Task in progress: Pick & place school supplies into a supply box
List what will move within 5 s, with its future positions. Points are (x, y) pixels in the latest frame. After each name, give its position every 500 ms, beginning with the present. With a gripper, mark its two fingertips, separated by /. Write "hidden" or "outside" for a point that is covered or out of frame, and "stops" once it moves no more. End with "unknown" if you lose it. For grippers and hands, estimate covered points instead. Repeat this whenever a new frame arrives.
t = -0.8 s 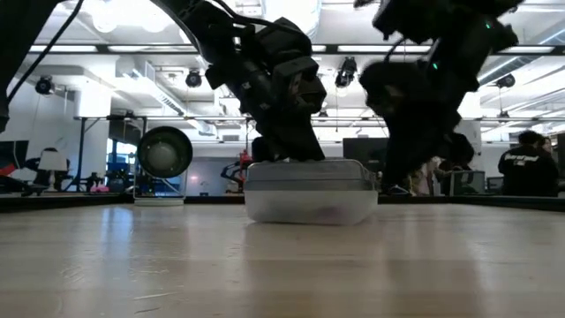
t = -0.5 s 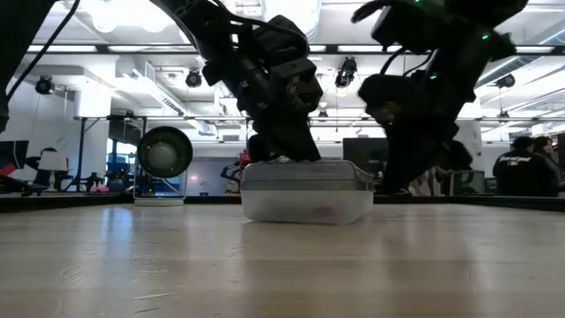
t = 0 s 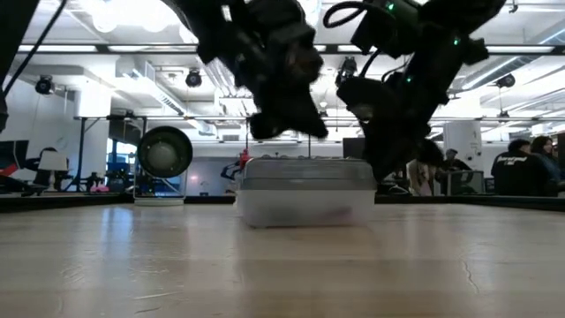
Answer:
robot's left gripper: (323, 136)/(324, 135) (300, 51)/(301, 50) (259, 1)/(260, 0) outside outside (147, 26)/(146, 25) (139, 32)/(138, 31) (138, 34)/(138, 33) (138, 34)/(138, 33) (142, 39)/(141, 38) (136, 31)/(135, 30)
robot's right gripper: (359, 188)/(359, 188) (383, 126)/(383, 126) (381, 12)/(382, 18) outside outside (420, 19)/(418, 25) (432, 29)/(430, 34) (410, 37)/(409, 42) (425, 46)/(423, 51) (422, 76)/(421, 81) (424, 69)/(423, 74)

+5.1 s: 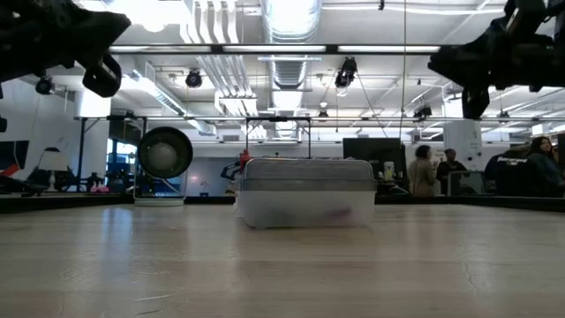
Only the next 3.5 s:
robot's left gripper: (135, 31)/(135, 30) (132, 31)/(132, 30) (134, 38)/(133, 37) (143, 69)/(142, 68) (146, 103)/(145, 103) (144, 129)/(143, 129) (142, 143)/(141, 143) (141, 147)/(140, 146)
robot's right gripper: (427, 62)/(426, 67) (443, 31)/(440, 37) (442, 33)/(440, 38) (442, 33)/(440, 38) (440, 37)/(437, 43) stops

